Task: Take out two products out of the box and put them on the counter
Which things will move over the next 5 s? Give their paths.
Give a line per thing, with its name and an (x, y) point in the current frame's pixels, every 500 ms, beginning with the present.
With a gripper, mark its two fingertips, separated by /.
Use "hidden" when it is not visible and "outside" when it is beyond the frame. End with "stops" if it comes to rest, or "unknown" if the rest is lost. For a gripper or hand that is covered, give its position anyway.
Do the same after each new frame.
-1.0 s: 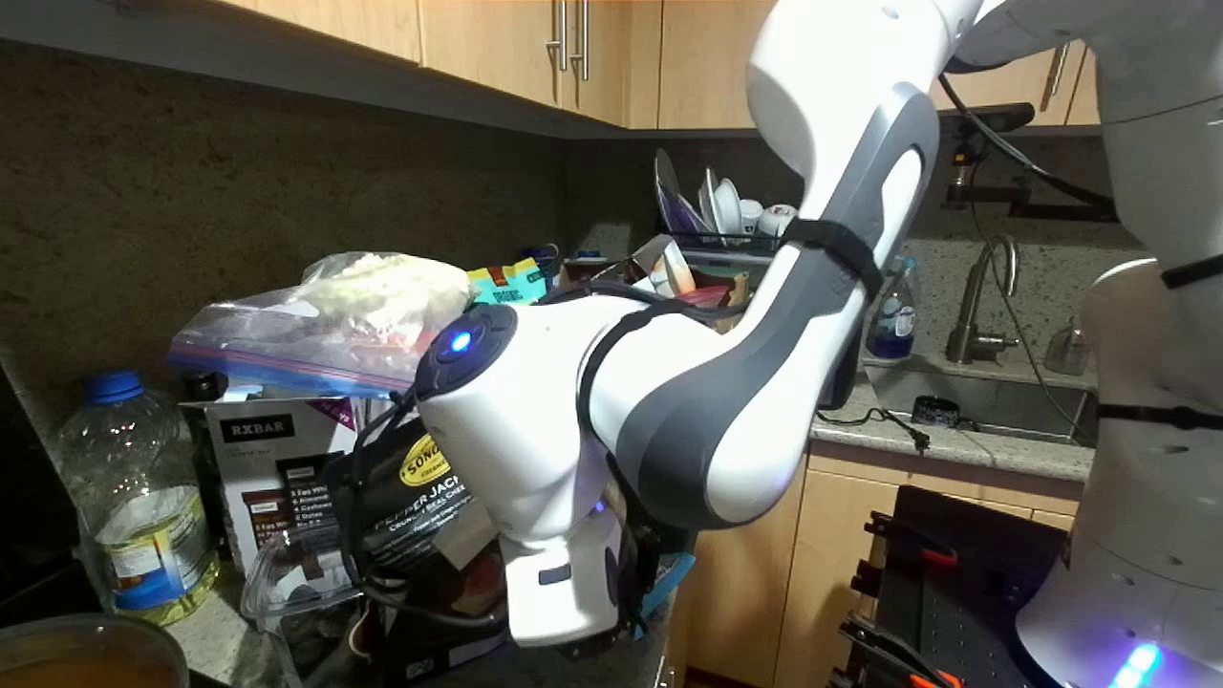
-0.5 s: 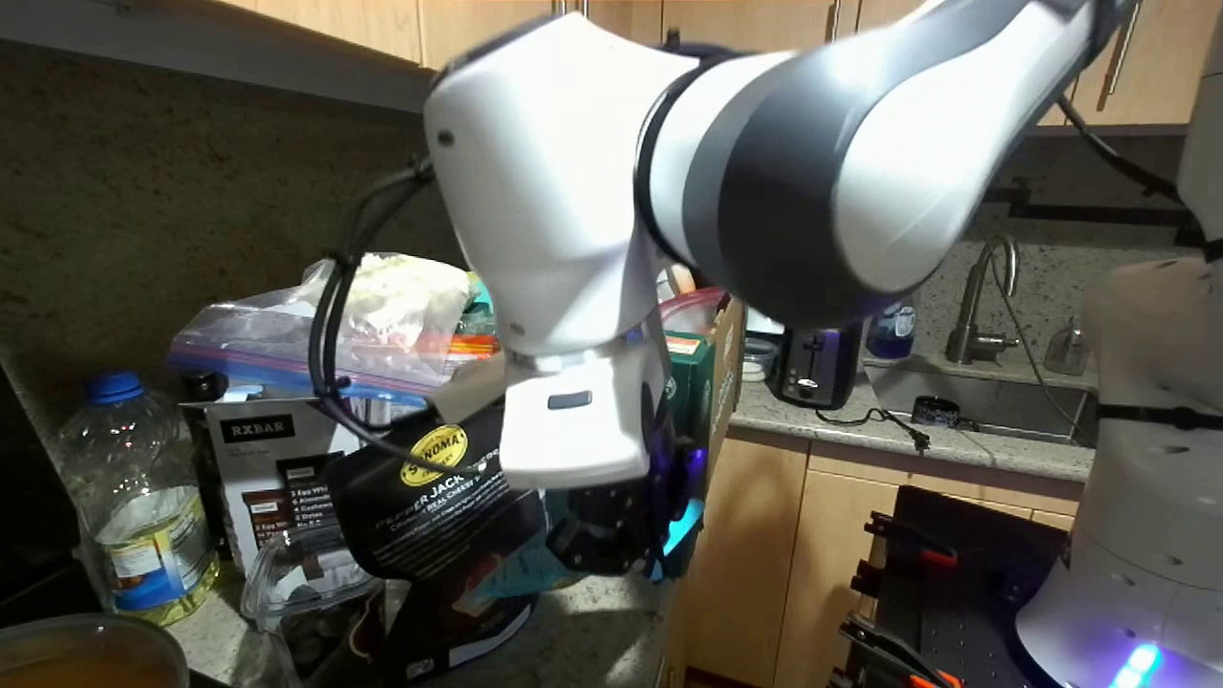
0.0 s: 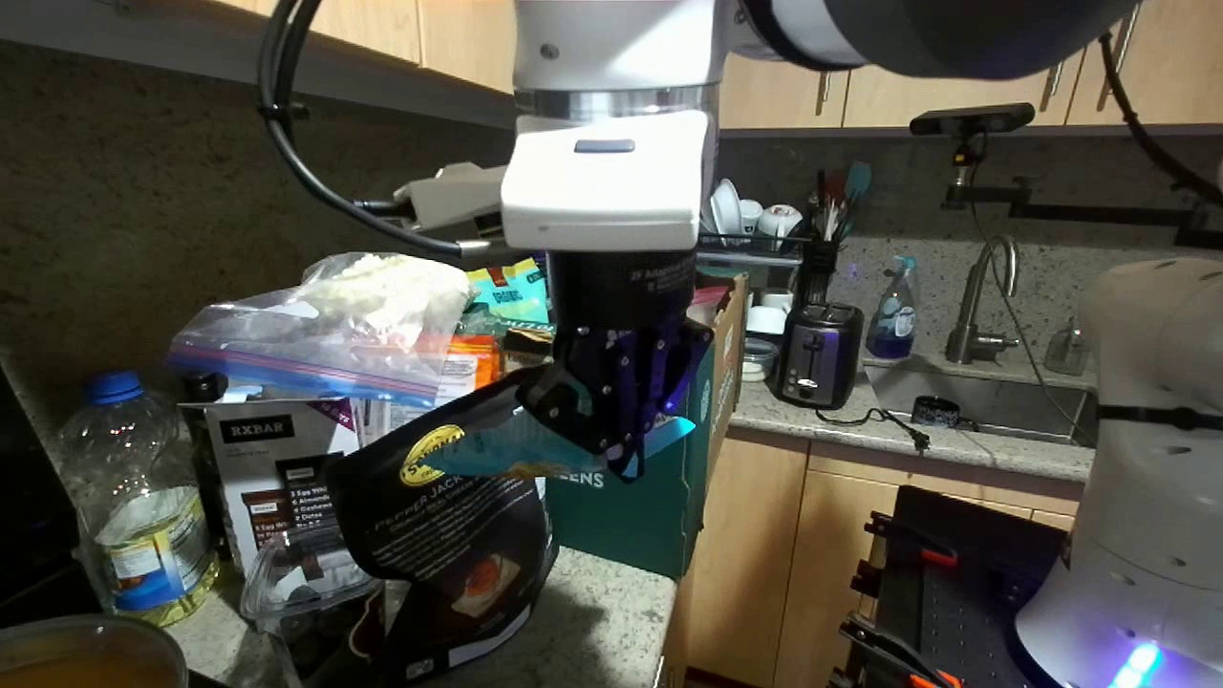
light blue snack bag: (545, 445) (470, 423) (363, 378) (328, 356) (325, 386) (326, 404) (313, 388) (303, 363) (308, 366) (314, 391) (320, 416)
gripper: (619, 473)/(620, 472) (535, 457)/(537, 457) (419, 409)/(422, 409) (354, 377)/(357, 377) (339, 412)/(341, 411) (338, 437)/(340, 437) (323, 418)/(326, 418) (308, 376)/(311, 376) (303, 376)/(342, 373) (277, 379)/(385, 370) (306, 339)/(447, 341)

